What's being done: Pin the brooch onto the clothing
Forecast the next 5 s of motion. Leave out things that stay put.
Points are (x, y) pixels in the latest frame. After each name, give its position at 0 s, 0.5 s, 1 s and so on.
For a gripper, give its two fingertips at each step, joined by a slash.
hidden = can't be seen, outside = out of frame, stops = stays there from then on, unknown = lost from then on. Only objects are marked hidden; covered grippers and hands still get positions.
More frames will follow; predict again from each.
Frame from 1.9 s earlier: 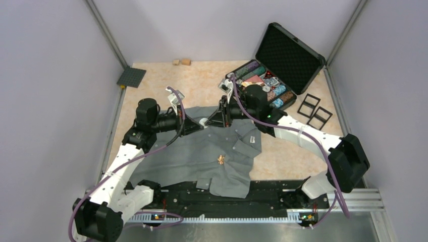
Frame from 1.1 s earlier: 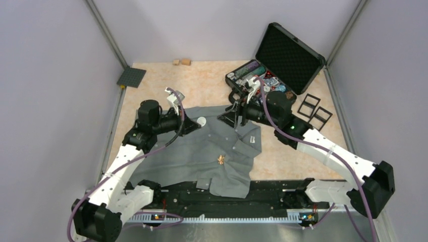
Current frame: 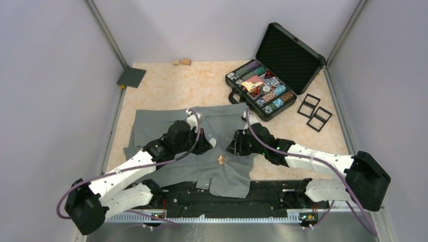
round white-backed brooch: (212, 142) (215, 148) (217, 148) (218, 149) (218, 149) (219, 150) hidden hidden (219, 154) stops
robot's left gripper: (211, 146)/(211, 146) (213, 152)/(213, 152) (215, 152)/(215, 152) (216, 152)/(216, 152) (216, 153)/(216, 153) (216, 153)/(216, 153) (216, 153)/(216, 153) (218, 153)/(218, 153) (219, 153)/(219, 154) (218, 153)/(218, 153) (214, 155)/(214, 155)
robot's right gripper: (226, 149)/(231, 149) (224, 152)/(228, 152) (223, 152)/(227, 151) (225, 153)/(225, 153) (224, 151)/(224, 151) (224, 151)/(224, 151) (223, 150)/(223, 150) (222, 152)/(222, 152) (221, 155)/(221, 155) (224, 151)/(230, 149) (223, 156)/(227, 155)

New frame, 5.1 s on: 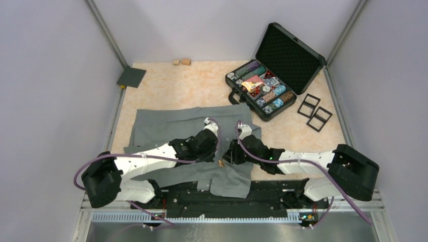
robot's right gripper: (223, 156)/(227, 156) (224, 157)/(224, 157) (226, 156)/(226, 156) (225, 156)/(225, 156) (225, 155)/(225, 155) (225, 155)/(225, 155) (223, 156)/(223, 156) (221, 158)/(221, 158) (224, 152)/(229, 150) (230, 158)/(237, 155) (227, 161)/(232, 159)

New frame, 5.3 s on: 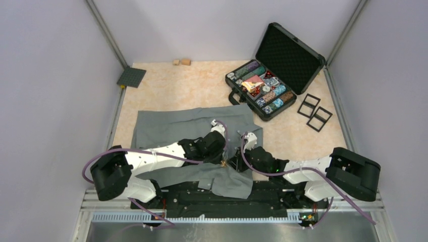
robot's right gripper: (227, 161)/(228, 160) (225, 161)/(225, 161) (224, 162)/(224, 162) (223, 162)/(223, 162) (223, 163)/(223, 163) (228, 154)/(235, 149) (230, 160)/(235, 154) (229, 159)/(233, 155) (227, 160)/(229, 157) (226, 162)/(227, 160) (224, 162)/(225, 161)

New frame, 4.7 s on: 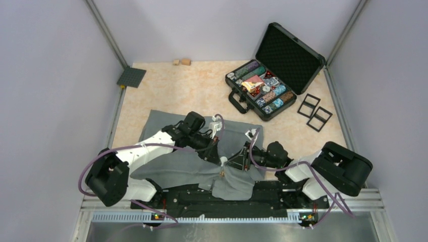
robot's left gripper: (221, 164)/(221, 164) (221, 165)/(221, 165) (220, 165)/(220, 165) (219, 165)/(219, 165) (217, 165)/(217, 165) (217, 164)/(217, 164) (219, 161)/(219, 161) (214, 155)/(224, 161) (206, 130)/(221, 132) (198, 131)/(212, 127) (187, 128)/(199, 121)
robot's right gripper: (225, 162)/(225, 161) (224, 162)/(224, 161) (223, 162)/(224, 161) (221, 161)/(222, 160) (219, 160)/(220, 160) (218, 159)/(220, 159) (222, 154)/(225, 153) (234, 140)/(245, 139) (254, 137)/(268, 138) (249, 131)/(259, 132) (245, 120)/(245, 120)

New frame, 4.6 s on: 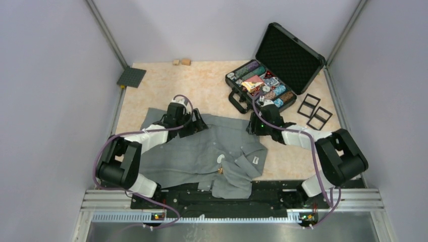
round white-backed brooch: (221, 158) (223, 155) (223, 144) (223, 144) (223, 144) (223, 144) (226, 146) stops
grey shirt: (199, 151) (198, 148) (197, 140) (197, 140) (197, 140) (197, 140) (198, 141) stops
robot's left gripper: (193, 132)/(207, 127) (184, 126)/(196, 118) (180, 116)/(192, 108) (182, 107)/(197, 103) (205, 117)/(217, 116) (213, 127)/(221, 126) (213, 125)/(220, 125) (210, 119)/(222, 120) (211, 137)/(222, 140) (217, 152)/(224, 154) (212, 160)/(216, 161)
robot's right gripper: (247, 129)/(255, 130) (243, 116)/(243, 116) (239, 99)/(239, 99) (238, 96)/(249, 95) (229, 145)/(238, 140) (231, 160)/(238, 158) (242, 167)/(242, 167) (239, 163)/(250, 160) (254, 140)/(266, 141) (254, 140)/(261, 141) (258, 136)/(260, 137)

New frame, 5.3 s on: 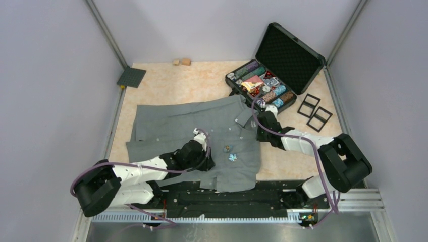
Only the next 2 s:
robot's left gripper: (210, 163)/(214, 165) (207, 152)/(222, 157) (173, 124)/(190, 120) (135, 109)/(157, 105) (133, 113)/(155, 109)
robot's right gripper: (258, 135)/(261, 135) (251, 132)/(267, 130) (280, 119)/(299, 122) (299, 107)/(320, 111) (300, 109)/(322, 114)

